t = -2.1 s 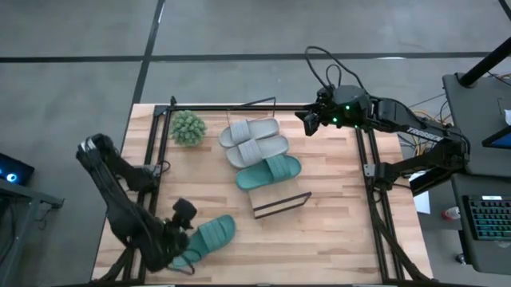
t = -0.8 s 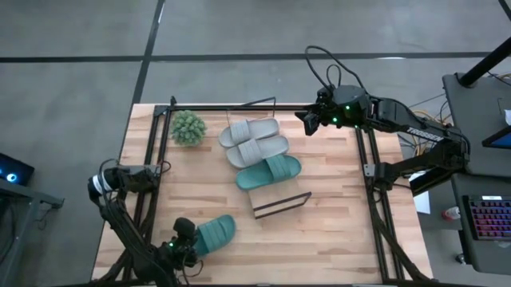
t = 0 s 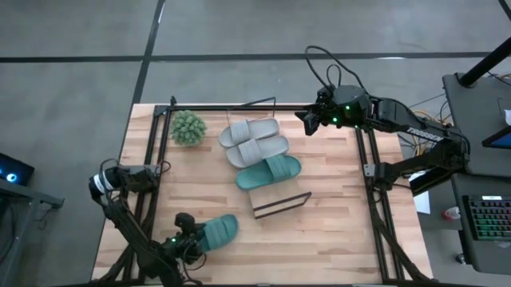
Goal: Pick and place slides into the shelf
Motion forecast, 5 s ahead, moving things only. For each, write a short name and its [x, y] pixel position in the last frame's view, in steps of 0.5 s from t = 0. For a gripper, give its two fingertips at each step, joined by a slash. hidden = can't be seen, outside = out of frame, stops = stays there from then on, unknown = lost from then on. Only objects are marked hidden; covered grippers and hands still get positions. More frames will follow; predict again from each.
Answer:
teal slide sandal: [205, 240] [204, 239] [203, 237] [200, 232] [208, 205] [220, 179] [226, 174] [228, 172] stops
robot's left gripper: [205, 226]/[205, 232] [207, 225]/[207, 231] [208, 228]/[208, 229] [200, 217]/[200, 217] [205, 190]/[205, 190] [213, 165]/[213, 165] [222, 158]/[222, 158] stops
robot's right gripper: [295, 113]/[303, 108] [295, 113]/[303, 108] [295, 113]/[303, 108] [295, 113]/[303, 108] [289, 129]/[294, 130] [283, 135]/[287, 138] [260, 155]/[263, 158] [254, 154]/[258, 154] [254, 148]/[258, 147] [243, 152]/[248, 150] [242, 154]/[247, 149]

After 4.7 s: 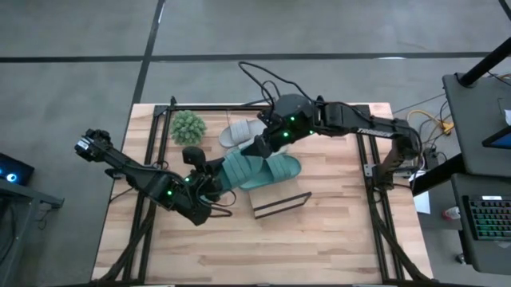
teal slide sandal: [231, 171] [231, 171] [231, 171] [231, 171] [232, 171] [233, 171] [235, 171] [236, 171] [236, 171] [238, 172] [242, 170]
robot's right gripper: [243, 153]/[247, 150] [242, 154]/[247, 150] [240, 160]/[246, 156] [241, 159]/[246, 154] [241, 160]/[246, 154] [246, 167]/[252, 162] [246, 173]/[252, 167] [244, 177]/[249, 171] [246, 173]/[247, 172] stops

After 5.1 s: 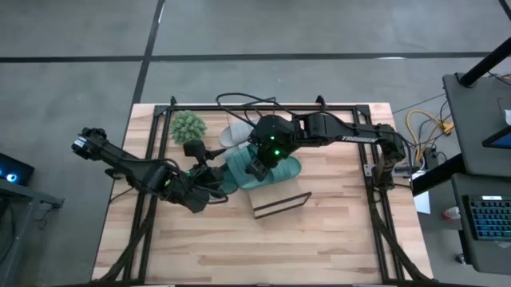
teal slide sandal: [243, 169] [250, 162] [261, 155] [265, 160] [277, 170] [279, 178] [280, 185] [282, 189] [281, 193] [276, 197] [274, 197]
robot's left gripper: [226, 150]/[230, 161] [216, 146]/[220, 158] [195, 131]/[203, 141] [186, 124]/[194, 135] [192, 127]/[201, 137] [195, 128]/[204, 138] [194, 125]/[203, 135] [193, 123]/[202, 132] stops
robot's right gripper: [248, 170]/[248, 170] [258, 163]/[258, 163] [276, 154]/[276, 154] [279, 163]/[279, 163] [289, 171]/[289, 171] [291, 178]/[291, 178] [293, 187]/[293, 187] [294, 189]/[294, 189] [295, 193]/[295, 193] [288, 199]/[288, 199] [287, 200]/[287, 200]

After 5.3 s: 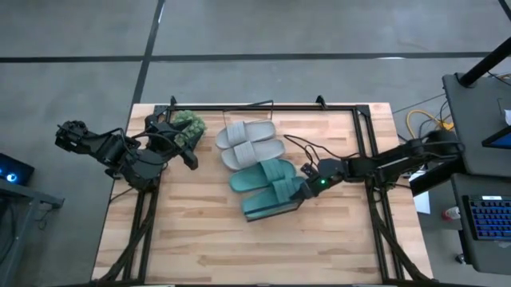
robot's right gripper: [289, 198]/[291, 198] [296, 196]/[299, 193] [300, 184]/[303, 181] [303, 190]/[304, 189] [301, 191]/[301, 190] [310, 184]/[313, 182] [303, 186]/[310, 181] [303, 186]/[306, 185] [305, 189]/[306, 189] stops

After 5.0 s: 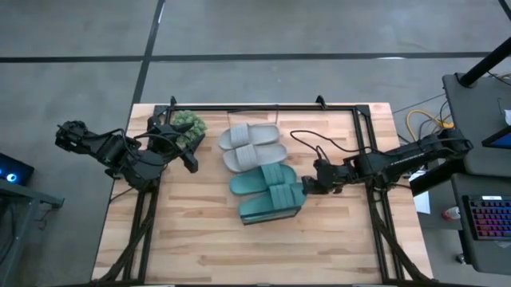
robot's left gripper: [195, 124]/[204, 134] [195, 124]/[204, 133] [194, 124]/[204, 133] [194, 124]/[204, 133] [194, 124]/[204, 133] [194, 124]/[204, 133] [194, 124]/[203, 133] [194, 124]/[203, 134] [207, 148]/[210, 160] [209, 153]/[209, 153] [193, 146]/[193, 146]
robot's right gripper: [303, 193]/[305, 193] [308, 194]/[315, 192] [300, 181]/[305, 178] [295, 183]/[298, 181] [296, 195]/[296, 195] [291, 202]/[291, 202] [289, 206]/[289, 206] [288, 194]/[288, 193] [295, 163]/[295, 162] [306, 144]/[306, 144] [294, 152]/[294, 152]

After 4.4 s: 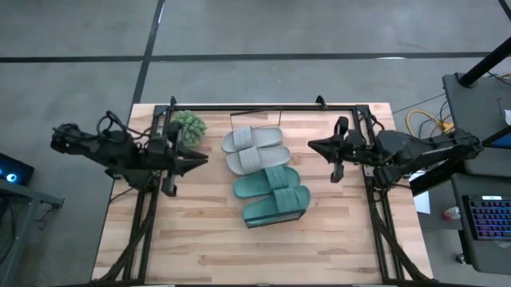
robot's left gripper: [208, 157]/[208, 159] [198, 144]/[198, 144] [188, 157]/[188, 157] [199, 171]/[199, 171] [202, 172]/[202, 172] stops
robot's right gripper: [308, 143]/[308, 143] [296, 151]/[296, 151] [293, 151]/[293, 151] [293, 151]/[293, 151] [292, 158]/[292, 158] [307, 167]/[307, 167] [316, 159]/[316, 159] [322, 168]/[322, 168] stops

